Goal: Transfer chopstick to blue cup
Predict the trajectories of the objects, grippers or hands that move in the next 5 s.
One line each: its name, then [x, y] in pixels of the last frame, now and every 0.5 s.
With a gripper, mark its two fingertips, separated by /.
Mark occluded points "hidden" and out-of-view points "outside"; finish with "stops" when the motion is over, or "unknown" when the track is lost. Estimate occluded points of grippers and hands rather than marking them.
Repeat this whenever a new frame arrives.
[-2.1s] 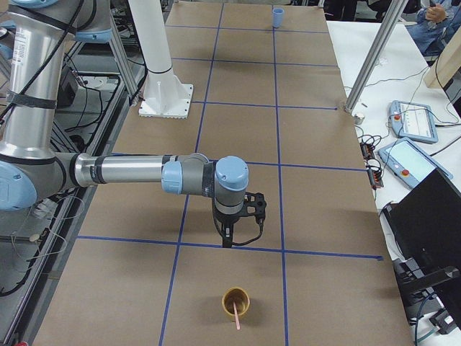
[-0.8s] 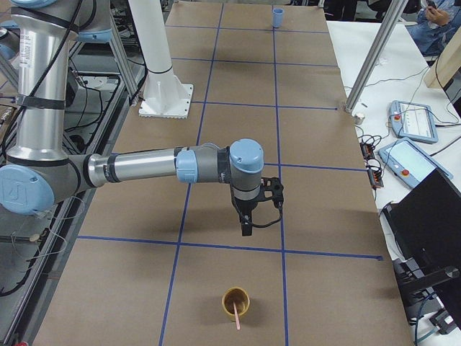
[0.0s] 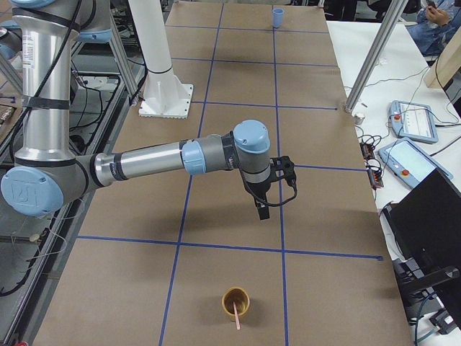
blue cup: [277, 18] [277, 18] [277, 18] [277, 18] [277, 18] [277, 18] [277, 19] [276, 28] [274, 38] [265, 55] [252, 76]
robot's left gripper: outside outside outside/[284, 5] [284, 7]/[279, 15] [281, 13]/[276, 20] [278, 20]/[275, 24] [277, 22]/[277, 22] [281, 16]/[280, 17] [276, 33]/[276, 34] [268, 57]/[268, 58] [251, 81]/[251, 81]

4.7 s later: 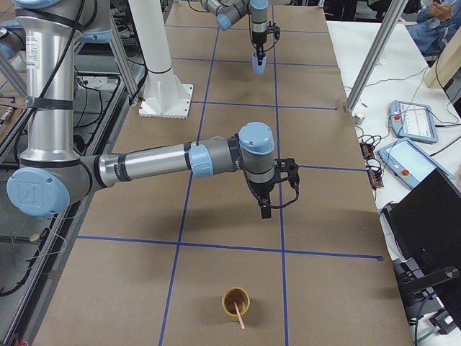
blue cup: [259, 64] [246, 86] [243, 90] [242, 93] stops
robot's left gripper: [260, 67]/[260, 68] [247, 89]/[247, 89] [244, 97]/[244, 97] [241, 98]/[241, 101] [245, 84]/[244, 94] [263, 49]/[260, 59] [285, 14]/[277, 24] outside/[277, 5] outside/[269, 1] outside/[267, 2] outside/[263, 4]
robot's right gripper: [262, 193]/[266, 216] [262, 194]/[266, 218] [262, 194]/[266, 218] [262, 195]/[266, 219] [262, 195]/[266, 219] [261, 196]/[265, 220] [255, 202]/[258, 226] [245, 217]/[246, 243] [235, 247]/[230, 277] [241, 269]/[226, 298] [240, 294]/[219, 320]

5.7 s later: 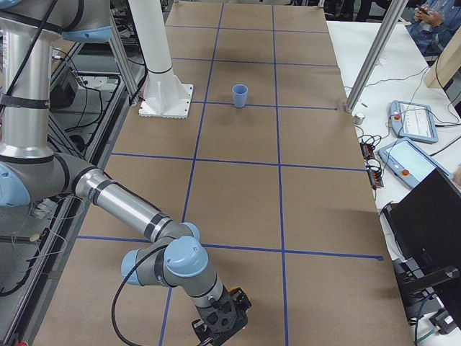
pink chopstick: hidden hidden hidden hidden [242, 311] [243, 304] [242, 299] [255, 267] [269, 231] [274, 185] [274, 133]
robot's left gripper: outside/[263, 4] outside/[263, 4] outside/[263, 4] outside/[263, 4] outside/[263, 4] outside/[263, 5] outside/[263, 5] outside/[263, 5] outside/[260, 5] outside outside
robot's right gripper: [245, 320]/[219, 341] [257, 311]/[234, 331] [253, 316]/[234, 331] [245, 323]/[241, 327] [249, 318]/[247, 321] [253, 306]/[251, 309] [248, 299]/[246, 302] [241, 283]/[238, 286] [277, 232]/[275, 235] [300, 170]/[299, 172] [304, 114]/[303, 115]

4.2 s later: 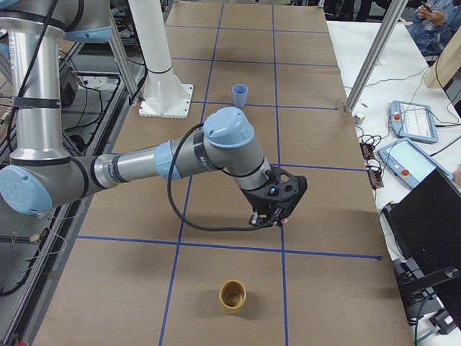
pink chopstick: [274, 218] [274, 167] [274, 115] [270, 86] [264, 80] [257, 73] [252, 71] [249, 75] [247, 79] [247, 82] [247, 85]
robot's left gripper: outside/[258, 3] outside outside outside outside stops
robot's right gripper: [288, 209]/[286, 211] [304, 149]/[303, 151] [299, 101]/[299, 102] [280, 75]/[280, 77] [269, 70]/[269, 71] [265, 59]/[266, 60] [256, 64]/[256, 64] [254, 66]/[255, 67] [254, 71]/[254, 72] [253, 71]/[254, 74] [256, 60]/[258, 70]

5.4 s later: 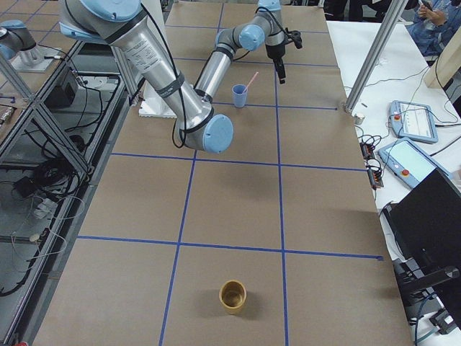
robot's right gripper: [277, 71]/[281, 83] [296, 118]/[305, 131] [289, 168]/[298, 185] [260, 220]/[266, 242] [247, 242]/[253, 267] [240, 243]/[245, 269] [229, 243]/[233, 270] [230, 243]/[234, 270] [229, 243]/[233, 270] [227, 242]/[231, 268] [224, 243]/[227, 270]

